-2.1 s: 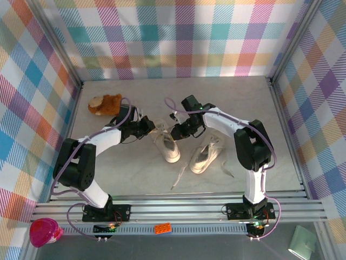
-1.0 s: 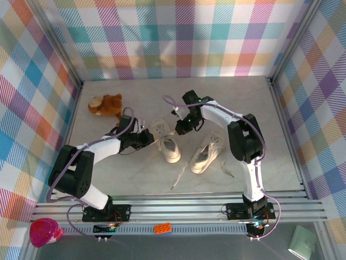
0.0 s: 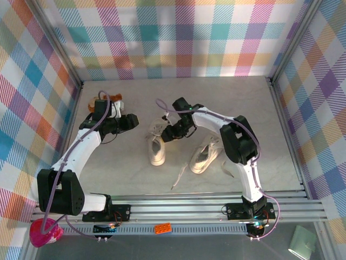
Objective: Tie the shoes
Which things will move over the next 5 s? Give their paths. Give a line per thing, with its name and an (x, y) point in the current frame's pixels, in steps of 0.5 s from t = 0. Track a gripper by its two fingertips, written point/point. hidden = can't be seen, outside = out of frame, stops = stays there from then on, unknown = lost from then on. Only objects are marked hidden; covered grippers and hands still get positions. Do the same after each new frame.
beige lace-up sneaker: (207, 152) (207, 152) (207, 152) (206, 151) (204, 150) (199, 148) (192, 146) stops
robot's left gripper: (129, 125)/(137, 122) (145, 132)/(153, 132) (169, 160)/(176, 166) (172, 166)/(179, 173) (176, 167)/(183, 174) (176, 163)/(176, 164) (174, 130)/(174, 130) (173, 123)/(173, 123) (184, 119)/(185, 119) (193, 116)/(201, 120) (157, 104)/(166, 104)
robot's right gripper: (163, 141)/(168, 140) (168, 128)/(177, 126) (213, 140)/(225, 143) (210, 145)/(222, 148) (207, 141)/(217, 144) (198, 137)/(207, 138) (204, 127)/(215, 129) (213, 153)/(225, 154) (218, 153)/(218, 153) (222, 130)/(223, 130) (190, 122)/(190, 122)

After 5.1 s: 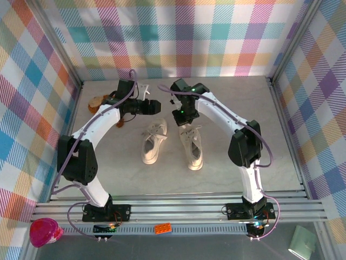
robot's left gripper: (153, 108)/(161, 108) (150, 123)/(158, 124) (162, 131)/(167, 140) (170, 136)/(167, 147) (172, 136)/(168, 144) (171, 143)/(169, 146) (174, 154)/(173, 154) (174, 152)/(174, 152) (181, 144)/(181, 144) (180, 143)/(181, 143) (182, 146)/(182, 146)
robot's right gripper: (182, 123)/(182, 123) (173, 134)/(181, 132) (180, 127)/(189, 125) (199, 142)/(208, 143) (210, 142)/(219, 142) (214, 141)/(223, 141) (213, 141)/(222, 142) (211, 141)/(219, 143) (208, 141)/(215, 142) (206, 136)/(213, 138) (200, 134)/(206, 136)

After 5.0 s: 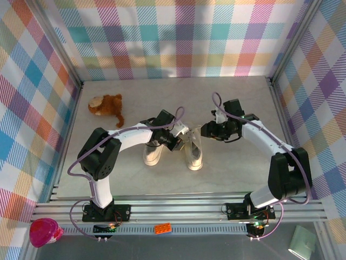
robot's left gripper: (182, 146)/(182, 146) (182, 144)/(182, 144) (181, 143)/(181, 143) (182, 144)/(183, 144) (179, 146)/(180, 146) (181, 140)/(181, 140) (179, 140)/(182, 145) (176, 139)/(179, 146) (180, 139)/(183, 146) stops
robot's right gripper: (200, 134)/(206, 136) (195, 134)/(201, 136) (194, 134)/(197, 135) (193, 133)/(196, 134) (194, 132)/(196, 133) (194, 133)/(197, 133) stops

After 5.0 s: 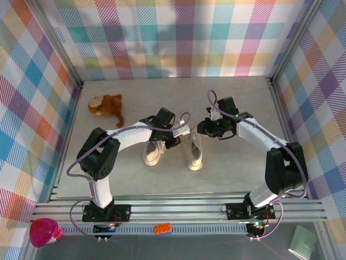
robot's left gripper: (181, 142)/(181, 142) (179, 145)/(179, 145) (183, 145)/(183, 145) (184, 145)/(184, 145) (184, 145)/(184, 145) (186, 144)/(186, 144) (186, 144)/(186, 144) (186, 144)/(186, 144) (186, 141)/(187, 145) (177, 122)/(181, 130) (187, 124)/(191, 133)
robot's right gripper: (197, 132)/(199, 132) (196, 134)/(199, 135) (195, 133)/(198, 134) (193, 133)/(196, 134) (190, 133)/(193, 135) (188, 135)/(190, 136) (189, 134)/(192, 136) (189, 135)/(190, 136) (192, 137)/(192, 137) (200, 126)/(201, 126) (201, 121)/(202, 121)

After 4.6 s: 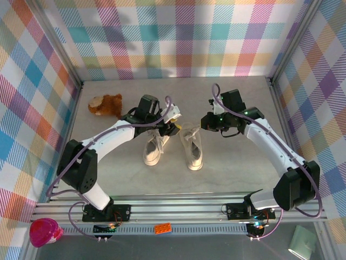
robot's left gripper: (177, 120)/(181, 128) (190, 126)/(193, 135) (194, 133)/(194, 134) (188, 133)/(188, 133) (185, 131)/(186, 131) (178, 130)/(179, 130) (165, 134)/(165, 134) (204, 147)/(204, 147) (205, 139)/(209, 147) (176, 121)/(183, 128) (179, 125)/(180, 135)
robot's right gripper: (201, 125)/(201, 125) (201, 121)/(201, 121) (197, 119)/(202, 120) (198, 123)/(205, 127) (195, 125)/(195, 125) (213, 116)/(213, 117) (218, 125)/(218, 125) (189, 107)/(189, 107) (182, 110)/(188, 110) (203, 128)/(212, 125) (204, 150)/(210, 142)

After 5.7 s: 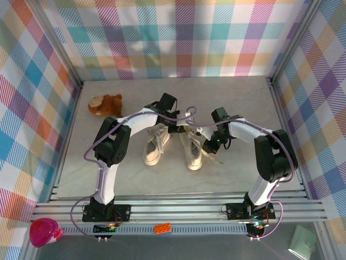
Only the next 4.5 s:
beige lace-up sneaker: (192, 146) (192, 146) (192, 146) (191, 146) (188, 146) (184, 146) (184, 147) (185, 146) (194, 142) (203, 141)
robot's left gripper: (187, 126)/(187, 130) (185, 128)/(185, 128) (175, 135)/(175, 135) (166, 138)/(166, 138) (157, 143)/(157, 143) (159, 144)/(159, 145) (160, 145)/(160, 145) (161, 144)/(162, 144) (174, 128)/(174, 128) (178, 136)/(179, 136)
robot's right gripper: (204, 150)/(204, 150) (209, 145)/(209, 144) (219, 138)/(219, 138) (227, 141)/(228, 141) (240, 147)/(241, 147) (207, 127)/(212, 125) (178, 134)/(185, 135) (186, 134)/(187, 134) (209, 128)/(210, 128) (223, 131)/(223, 131)

